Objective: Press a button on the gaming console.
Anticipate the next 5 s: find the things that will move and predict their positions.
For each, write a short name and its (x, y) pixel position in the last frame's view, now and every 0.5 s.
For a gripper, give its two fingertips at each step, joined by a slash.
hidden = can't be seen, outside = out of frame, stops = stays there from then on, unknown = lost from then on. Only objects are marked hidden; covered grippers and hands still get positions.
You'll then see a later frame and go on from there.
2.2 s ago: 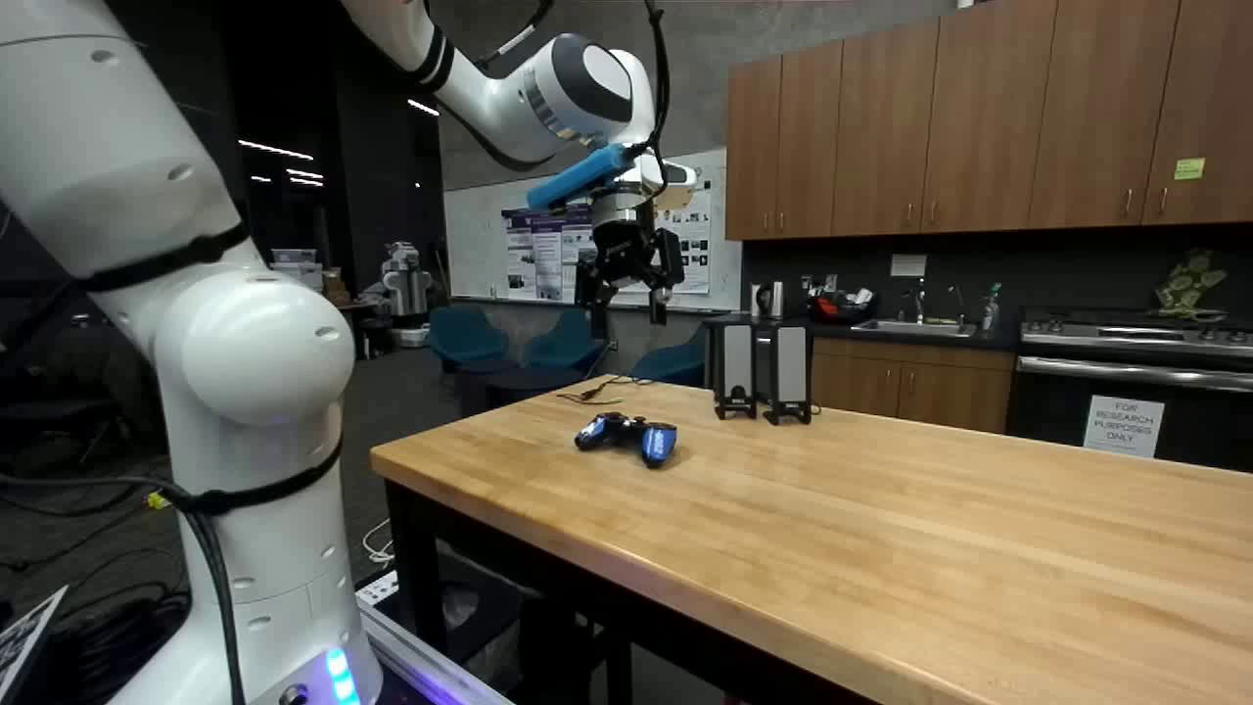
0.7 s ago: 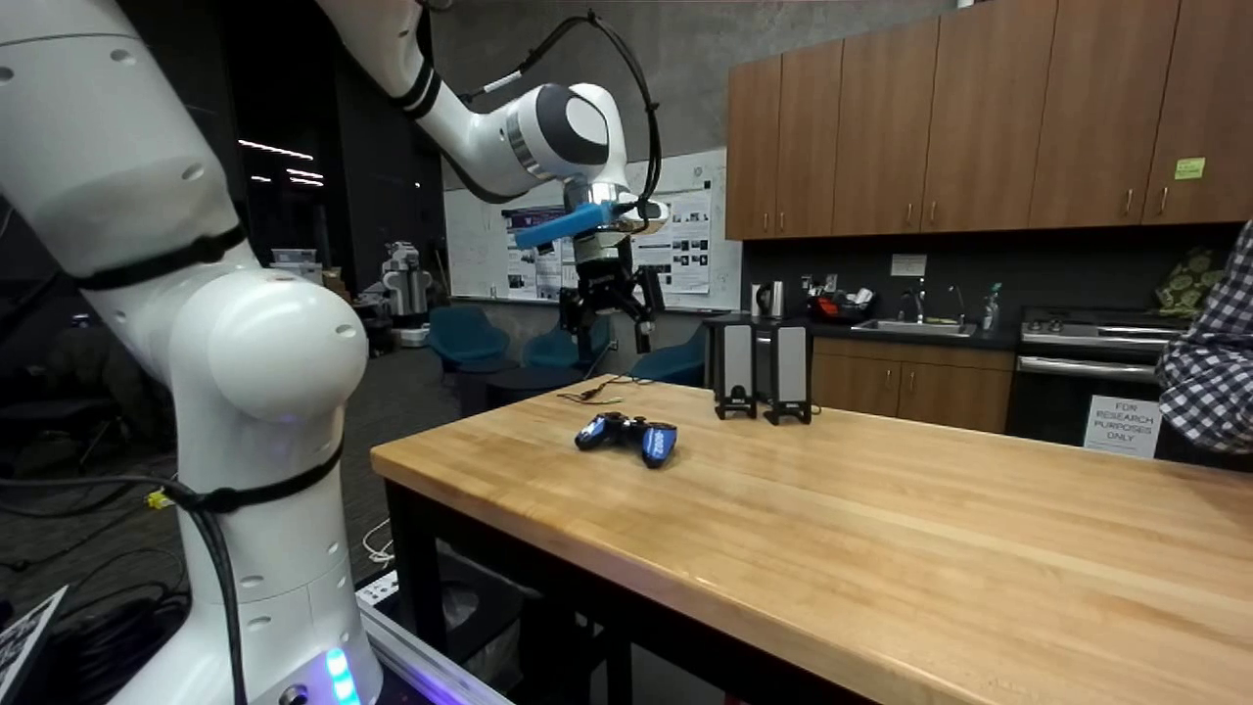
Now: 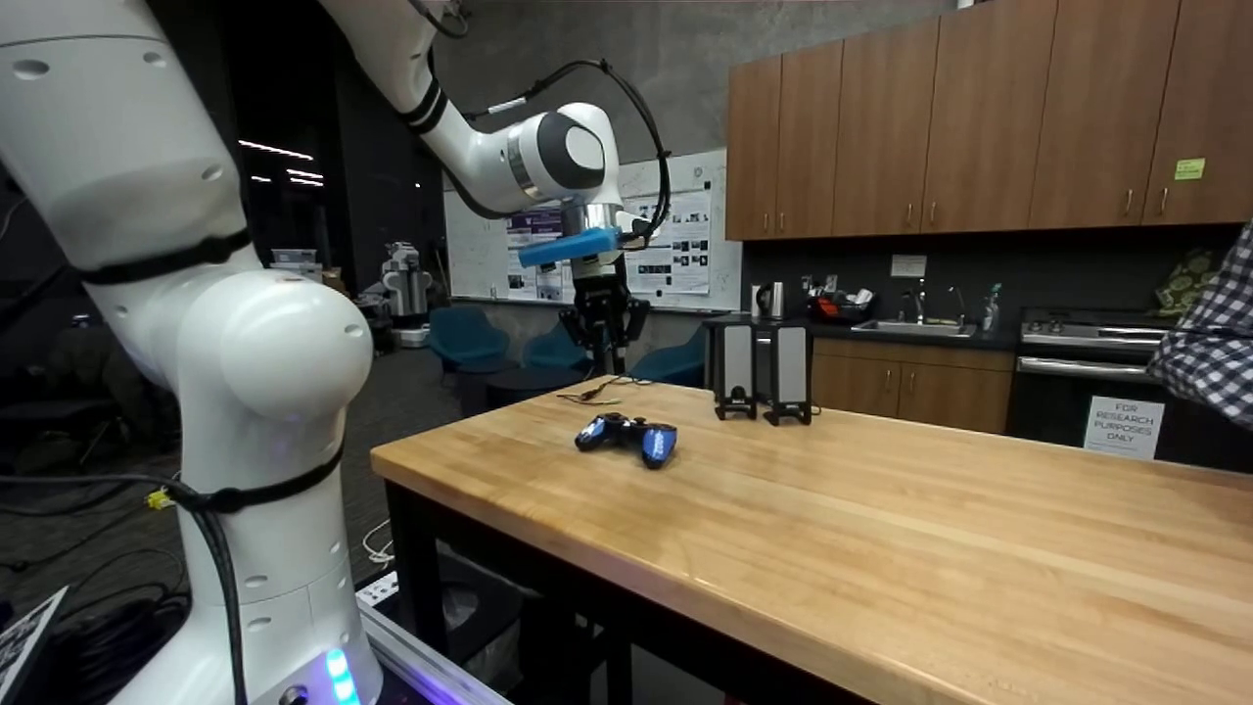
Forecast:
gripper: (621, 375)/(602, 377) (615, 382)/(614, 382) (606, 383)/(605, 383) (606, 383)/(605, 383) (613, 383)/(597, 383) (613, 383)/(597, 383) (613, 383)/(597, 383) (623, 387)/(584, 386) (623, 393)/(607, 392) (628, 393)/(628, 393) (630, 400)/(630, 400)

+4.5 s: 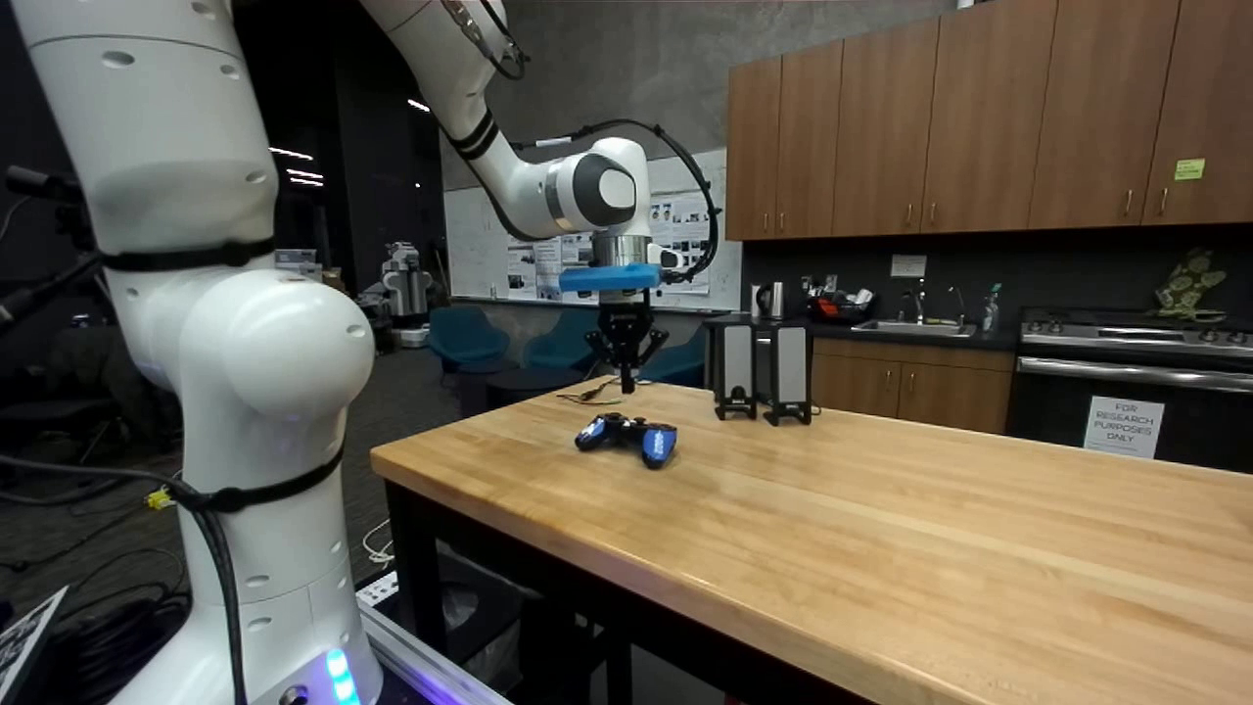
gripper: (629, 394)/(628, 394) (630, 400)/(630, 400) (625, 402)/(624, 402) (619, 401)/(618, 401) (618, 400)/(618, 400) (623, 400)/(613, 399) (626, 401)/(609, 399) (632, 419)/(598, 415) (627, 421)/(605, 418) (639, 412)/(598, 408) (627, 406)/(618, 405)

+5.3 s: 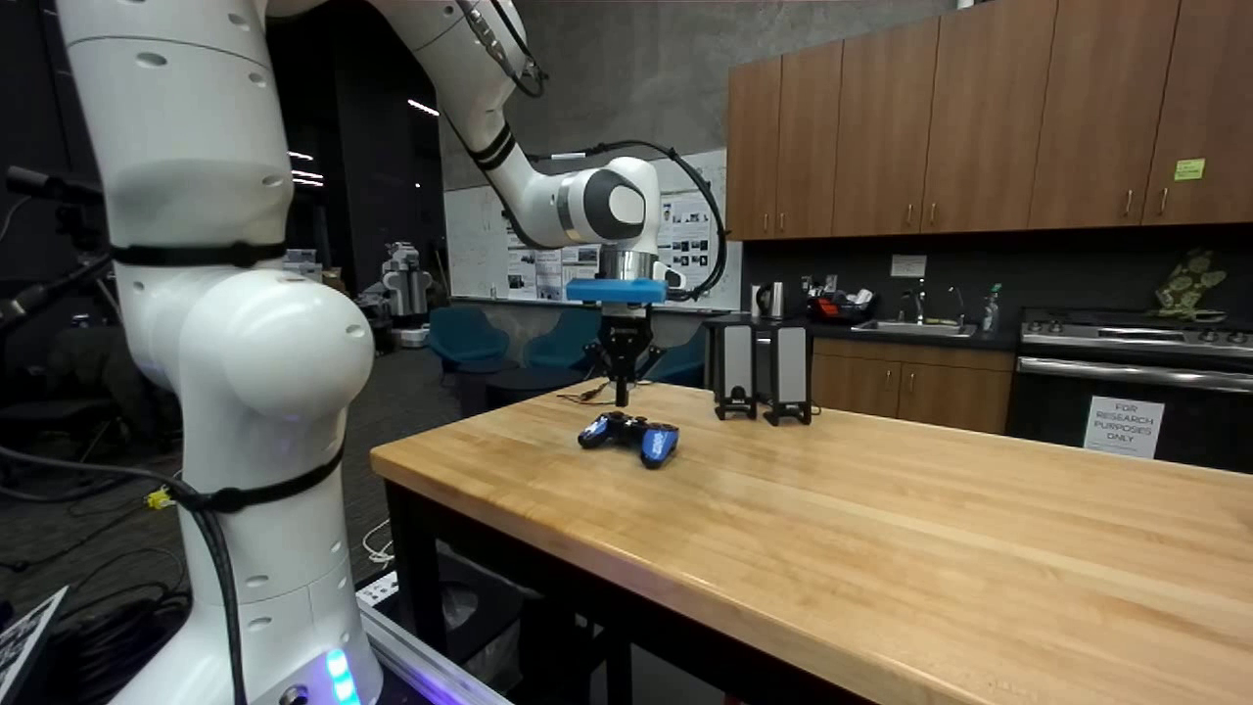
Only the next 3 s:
gripper: (622, 407)/(622, 407) (619, 413)/(619, 413) (617, 411)/(617, 411) (619, 401)/(618, 401) (620, 390)/(620, 390) (624, 377)/(624, 377) (629, 363)/(629, 363)

